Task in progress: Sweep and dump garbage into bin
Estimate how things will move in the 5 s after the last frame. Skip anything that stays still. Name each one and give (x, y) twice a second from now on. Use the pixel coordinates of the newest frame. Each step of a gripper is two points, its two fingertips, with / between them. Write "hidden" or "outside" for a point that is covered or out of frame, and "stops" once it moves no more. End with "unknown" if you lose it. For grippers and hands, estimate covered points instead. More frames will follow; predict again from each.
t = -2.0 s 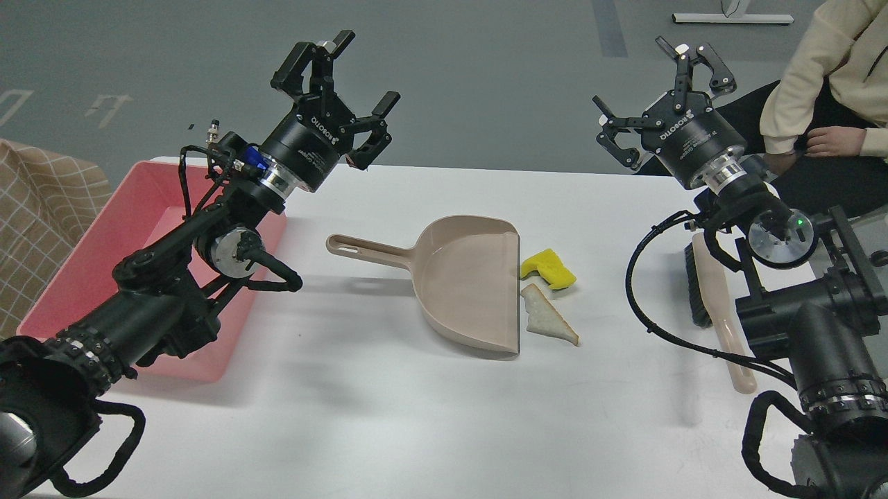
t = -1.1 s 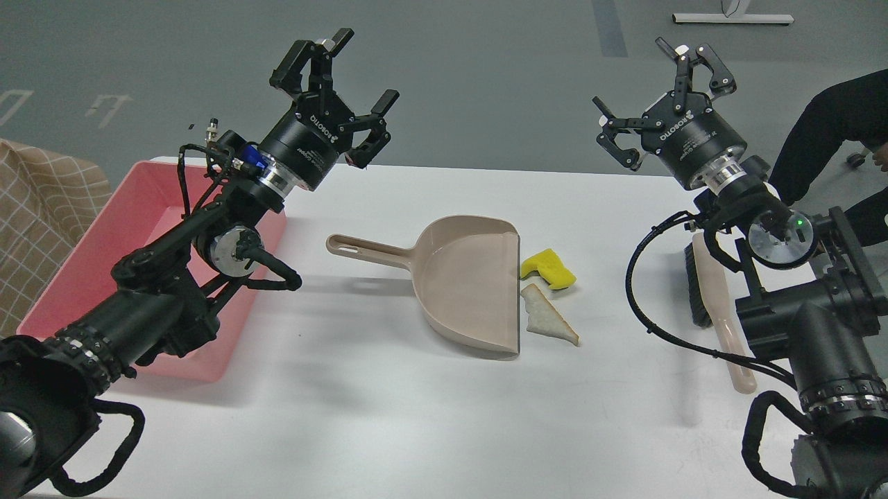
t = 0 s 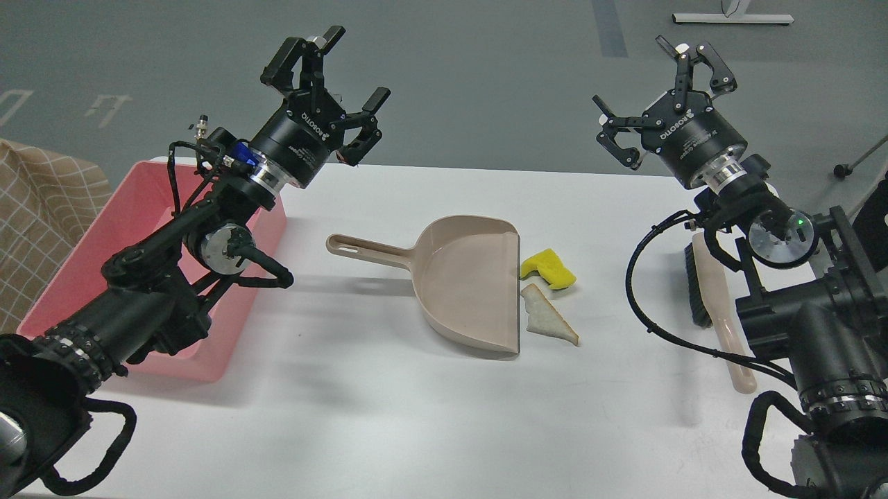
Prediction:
robot's left gripper: (344, 28)/(388, 85) (344, 30)/(387, 87) (339, 54)/(373, 112) (354, 149)/(372, 195) (350, 208)/(356, 244) (370, 262)/(363, 289) (377, 272)/(362, 297) (386, 263)/(368, 289) (380, 247)/(360, 272) (379, 235)/(359, 258) (373, 229)/(358, 246)

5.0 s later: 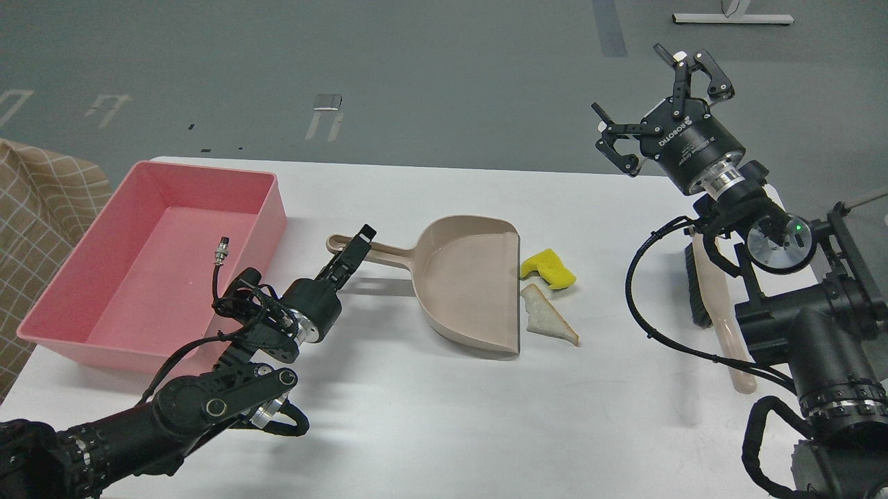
robot's left gripper: (373, 229)/(358, 246) (368, 236)/(368, 236) (374, 239)/(374, 239) (380, 239)/(380, 239) (382, 236)/(382, 236) (386, 235)/(386, 235) (377, 232)/(377, 232) stops
robot's right gripper: (659, 47)/(600, 99) (658, 46)/(600, 99) (658, 46)/(600, 99) (612, 45)/(574, 112) (627, 93)/(638, 153) (668, 177)/(712, 211) (683, 256)/(735, 281) (728, 321)/(788, 345) (725, 335)/(778, 356) (713, 349)/(753, 364) (718, 357)/(741, 366)

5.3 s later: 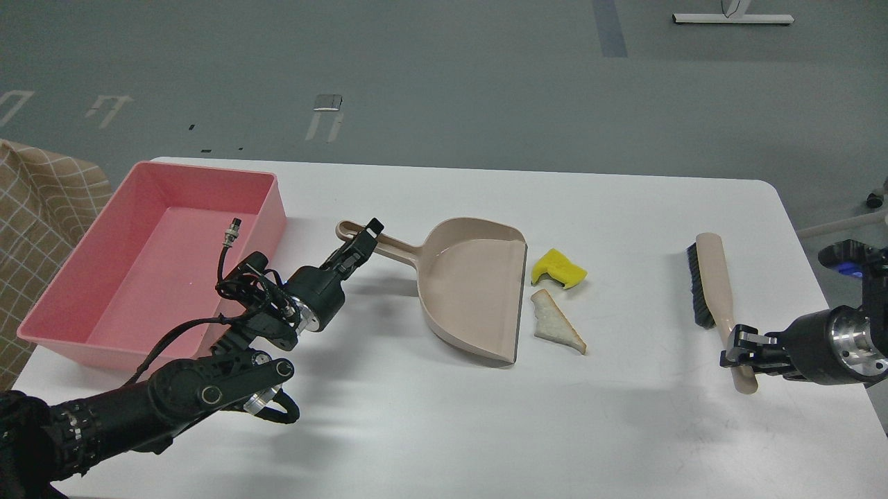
beige dustpan: (461, 281) (460, 281) (457, 280) (455, 279) (455, 279) (456, 279) (458, 278) (459, 277) (457, 276) (451, 272) (444, 253)
beige hand brush: (717, 301) (706, 293) (679, 305) (643, 320) (591, 322) (540, 312) (498, 293) (485, 255) (500, 200) (564, 164) (625, 153)
yellow and green sponge piece: (558, 269) (558, 269) (558, 269) (558, 269) (535, 261) (497, 248) (466, 239) (464, 247) (473, 252) (472, 248) (464, 229)
triangular bread slice: (555, 323) (555, 323) (555, 323) (555, 323) (544, 321) (512, 318) (478, 317) (463, 317) (461, 315) (457, 311) (453, 292)
robot's left gripper: (378, 228)/(378, 228) (377, 227)/(377, 227) (376, 227)/(376, 227) (373, 225)/(373, 225) (374, 225)/(374, 225) (375, 224)/(375, 224) (376, 223)/(376, 223) (376, 222)/(376, 222) (372, 219)/(372, 219) (371, 213)/(371, 213) (358, 192)/(358, 192)
robot's right gripper: (729, 364)/(731, 364) (708, 333)/(708, 333) (686, 358)/(686, 358) (657, 392)/(657, 392) (605, 390)/(605, 390) (554, 378)/(554, 378) (504, 361)/(504, 361) (502, 330)/(502, 330) (510, 281)/(510, 281) (578, 233)/(578, 233) (632, 232)/(632, 232)

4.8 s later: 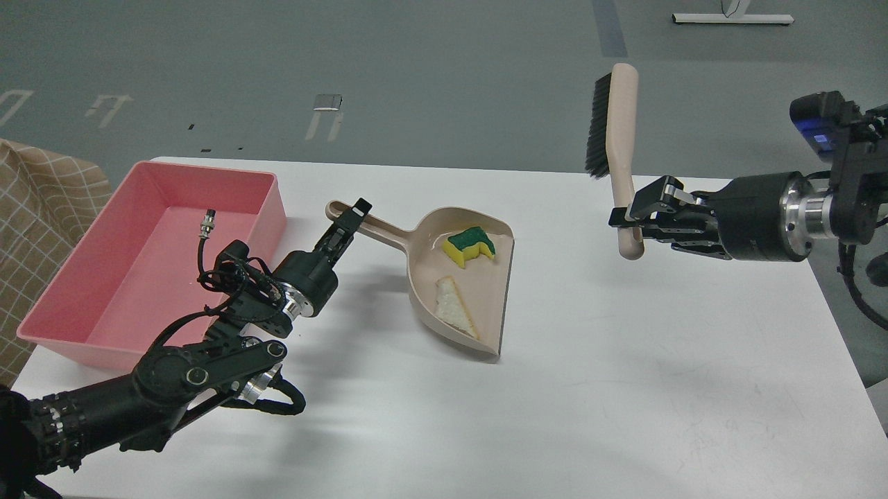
beige dustpan: (448, 269) (434, 230) (414, 209) (347, 187) (253, 169) (178, 163) (132, 179) (104, 199) (95, 199) (84, 190) (108, 157)
beige hand brush: (616, 147) (641, 164) (667, 179) (668, 184) (667, 189) (665, 194) (665, 194) (664, 194) stops
yellow and green sponge piece: (469, 245) (454, 207) (437, 187) (377, 164) (290, 149) (217, 146) (172, 161) (145, 181) (176, 199) (231, 229) (225, 236)
triangular bread slice: (454, 308) (448, 269) (428, 250) (364, 228) (274, 210) (203, 203) (155, 218) (123, 240) (117, 244) (157, 274) (204, 322)
robot's left gripper: (365, 204)/(365, 204) (344, 181)/(344, 181) (310, 157)/(310, 157) (220, 122)/(220, 122) (125, 112)/(125, 112) (44, 110)/(44, 110) outside outside outside outside outside
robot's right gripper: (622, 224)/(622, 224) (640, 238)/(640, 238) (665, 251)/(665, 251) (666, 257)/(666, 257) (665, 262)/(665, 262) (662, 264)/(662, 264) (662, 264)/(662, 264) stops

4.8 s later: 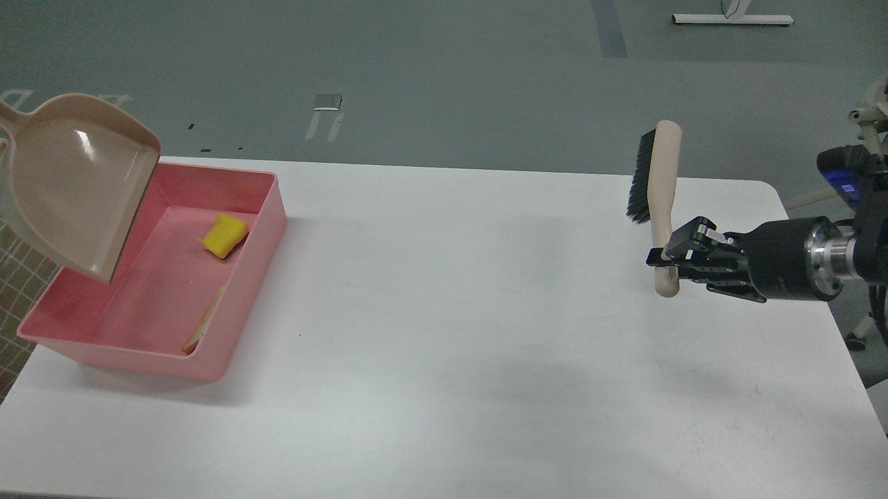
beige dustpan: (71, 177) (172, 122) (320, 159) (398, 201) (460, 237) (443, 255) (456, 267) (459, 271) stops
beige hand brush: (659, 194) (653, 195) (648, 197) (649, 199) (651, 203) (667, 243) (674, 268) (666, 276) (658, 281) (657, 283) (648, 297)
robot's left gripper: outside (18, 9)/(18, 9) (201, 72)/(201, 72) (335, 127)/(335, 127) (369, 170)/(369, 170) (358, 188)/(358, 188) (373, 204)/(373, 204) (374, 214)/(374, 214) (376, 222)/(376, 222) (377, 210)/(366, 236) (370, 212)/(359, 247)
robot's right gripper: (655, 264)/(655, 264) (652, 264)/(652, 264) (647, 266)/(647, 266) (644, 267)/(644, 267) (650, 274)/(650, 274) (667, 311)/(667, 311) (673, 331)/(673, 331) (665, 334)/(665, 334) (658, 340)/(658, 340) (645, 328)/(671, 348) (637, 319)/(676, 349)

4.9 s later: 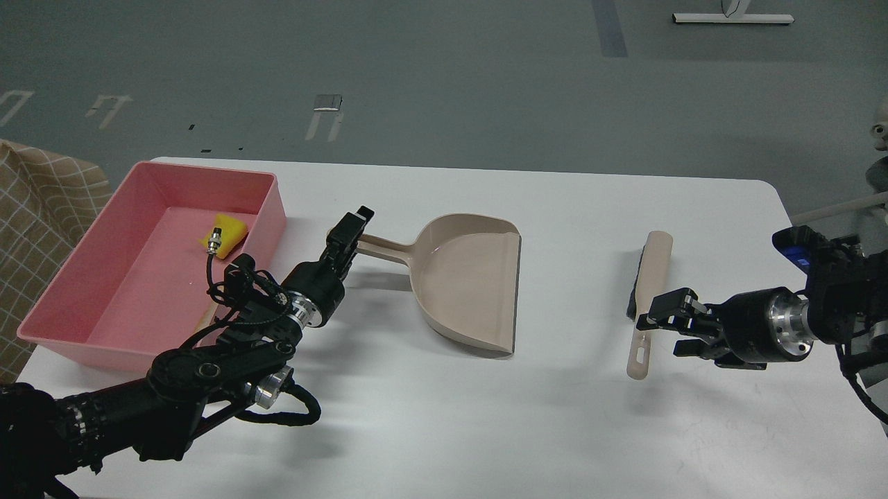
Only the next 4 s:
robot's left gripper: (370, 210)/(359, 245) (375, 223)/(367, 260) (359, 229)/(353, 268) (366, 182)/(364, 224) outside/(378, 43) outside outside/(380, 16) outside/(391, 40) outside/(405, 59)
robot's right gripper: (638, 321)/(676, 350) (646, 318)/(689, 350) (649, 326)/(695, 357) (633, 222)/(671, 264) (631, 82)/(631, 156) outside/(604, 39) outside/(575, 47) (606, 43)/(562, 100) (628, 26)/(581, 91)

